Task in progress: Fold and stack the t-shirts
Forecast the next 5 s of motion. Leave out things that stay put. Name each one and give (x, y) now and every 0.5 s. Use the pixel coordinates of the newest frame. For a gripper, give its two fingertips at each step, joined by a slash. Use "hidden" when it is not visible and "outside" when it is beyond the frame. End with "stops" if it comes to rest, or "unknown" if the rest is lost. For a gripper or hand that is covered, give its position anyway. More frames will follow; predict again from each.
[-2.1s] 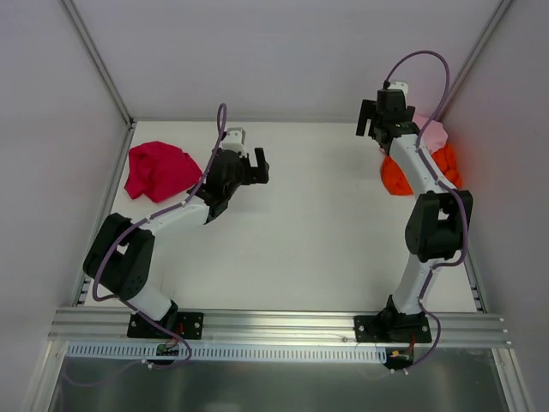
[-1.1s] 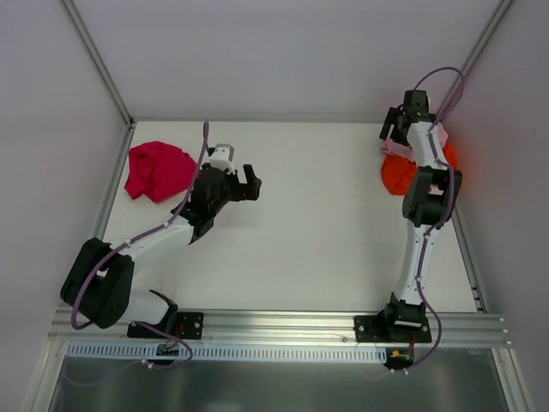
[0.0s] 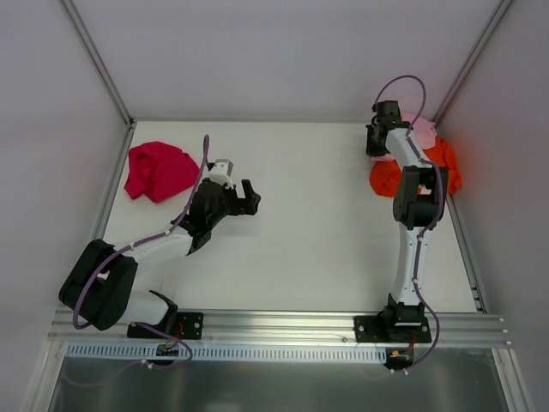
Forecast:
pink t-shirt: (404, 137) (350, 153) (319, 170) (317, 172) (318, 172) (318, 173) (318, 173) (318, 173) (318, 173) (318, 173) (308, 177)
left gripper: (245, 180)/(205, 181) (247, 184)/(207, 185) (248, 188)/(208, 188) (268, 165)/(231, 166) (290, 139)/(257, 141) (290, 130)/(257, 132) (286, 126)/(256, 130) (283, 125)/(256, 130) (285, 128)/(259, 133) (287, 155)/(275, 158) (277, 176)/(273, 177)
right gripper: (370, 154)/(374, 155) (320, 156)/(336, 153) (307, 167)/(345, 157) (316, 162)/(355, 155) (327, 155)/(366, 151) (340, 149)/(379, 148) (345, 146)/(385, 146) (346, 144)/(387, 144) (346, 142)/(389, 143) (348, 142)/(391, 144) (343, 145)/(386, 146)

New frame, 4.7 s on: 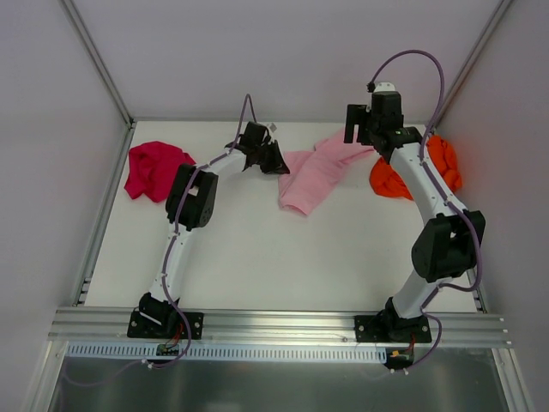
pink t-shirt: (318, 173) (301, 181) (279, 198) (281, 230) (281, 252) (276, 250) (270, 247) stops
left gripper: (289, 173)/(286, 173) (268, 179)/(265, 180) (266, 183)/(262, 186) (289, 212)/(286, 214) (304, 241)/(288, 212) (286, 231)/(276, 201) (269, 221)/(264, 190) (261, 208)/(254, 185) (262, 193)/(247, 186) (263, 187)/(242, 190) (258, 192)/(250, 194)
right gripper: (348, 142)/(392, 144) (340, 148)/(381, 148) (322, 149)/(360, 147) (315, 154)/(350, 149) (315, 154)/(350, 150) (318, 159)/(353, 155) (320, 165)/(356, 160) (318, 185)/(353, 181) (310, 222)/(344, 216) (296, 257)/(327, 245) (282, 284)/(308, 264)

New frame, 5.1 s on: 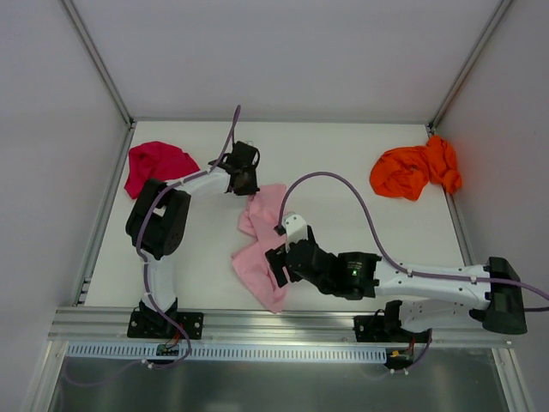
pink t-shirt: (268, 246) (263, 245) (251, 242) (261, 218) (266, 213) (271, 211) (274, 217) (274, 218) (274, 218) (274, 217) (274, 213)
left gripper: (256, 192)/(252, 194) (254, 186)/(250, 187) (249, 185)/(245, 187) (243, 189)/(239, 190) (239, 191)/(234, 193) (235, 193)/(229, 195) (237, 197)/(218, 201) (247, 200)/(216, 204) (252, 206)/(218, 210) (245, 220)/(218, 215) (230, 239)/(215, 215)
right gripper: (281, 287)/(306, 267) (253, 312)/(277, 291) (255, 307)/(260, 303) (275, 266)/(279, 266) (299, 247)/(304, 247) (321, 232)/(327, 230) (325, 236)/(345, 226) (313, 241)/(341, 238) (302, 252)/(332, 248) (298, 256)/(327, 251) (296, 257)/(324, 251)

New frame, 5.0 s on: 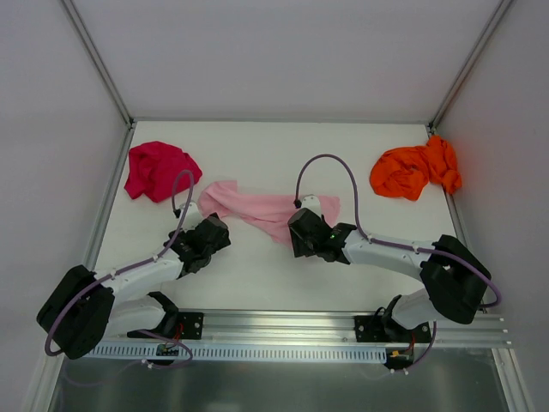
left gripper: (228, 240)/(214, 215) (224, 219)/(202, 212) (218, 210)/(202, 212) (214, 214)/(210, 213) (216, 215)/(212, 213) (218, 215)/(213, 214) (219, 214)/(214, 213) (219, 212)/(214, 210) stops
right gripper: (296, 257)/(324, 251) (296, 258)/(325, 252) (296, 258)/(325, 252) (295, 254)/(319, 250) (291, 249)/(308, 246) (288, 243)/(297, 242) (287, 231)/(295, 229) (300, 216)/(317, 210) (312, 201)/(338, 191) (311, 224)/(337, 219) (307, 230)/(332, 226)

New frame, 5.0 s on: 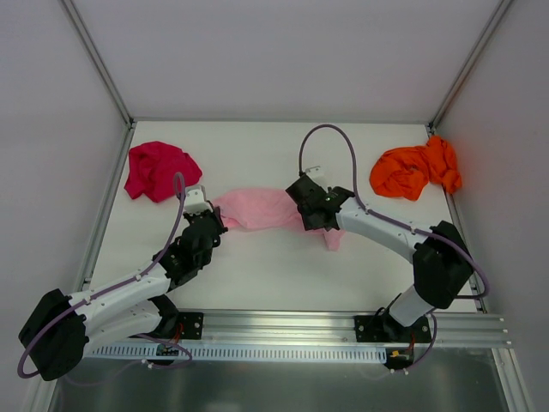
pink t-shirt: (285, 213) (285, 213) (285, 213) (285, 213) (285, 209) (285, 196) (278, 215) (278, 215) stops
left gripper: (219, 209)/(214, 207) (219, 209)/(215, 207) (220, 209)/(215, 208) (220, 209)/(216, 208) (222, 206)/(217, 205) (225, 181)/(221, 181) (226, 184)/(221, 183) stops
right gripper: (306, 230)/(332, 227) (309, 230)/(327, 228) (312, 230)/(323, 229) (313, 226)/(320, 225) (310, 210)/(314, 209) (316, 178)/(321, 177) (321, 189)/(325, 188) (322, 190)/(330, 188) (325, 197)/(347, 188) (320, 210)/(343, 206) (319, 215)/(341, 210)

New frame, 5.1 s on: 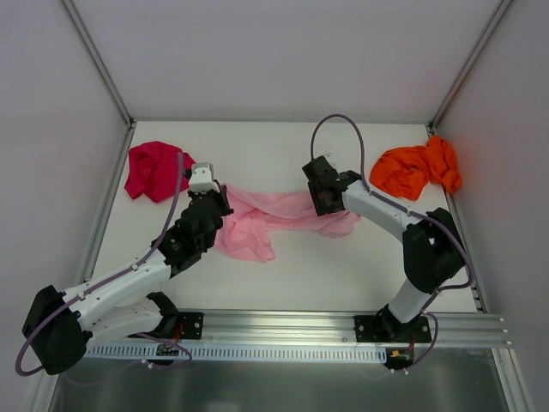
pink t-shirt: (280, 219) (280, 219) (280, 219) (280, 219) (289, 210) (294, 193) (297, 178) (298, 184) (297, 191) (295, 195) (292, 195)
left gripper: (226, 186)/(221, 185) (226, 186)/(221, 185) (226, 186)/(221, 185) (226, 186)/(221, 185) (229, 181)/(225, 180) (237, 144)/(233, 144) (233, 126)/(229, 126) (228, 124)/(224, 124) (241, 134)/(237, 134) (250, 141)/(246, 141) (250, 143)/(246, 144)
right gripper: (319, 215)/(341, 210) (321, 216)/(340, 211) (326, 215)/(335, 213) (328, 215)/(332, 214) (335, 171)/(339, 170) (354, 157)/(358, 157) (373, 139)/(377, 139) (377, 134)/(381, 133) (376, 129)/(380, 128) (355, 135)/(359, 134) (337, 146)/(341, 145)

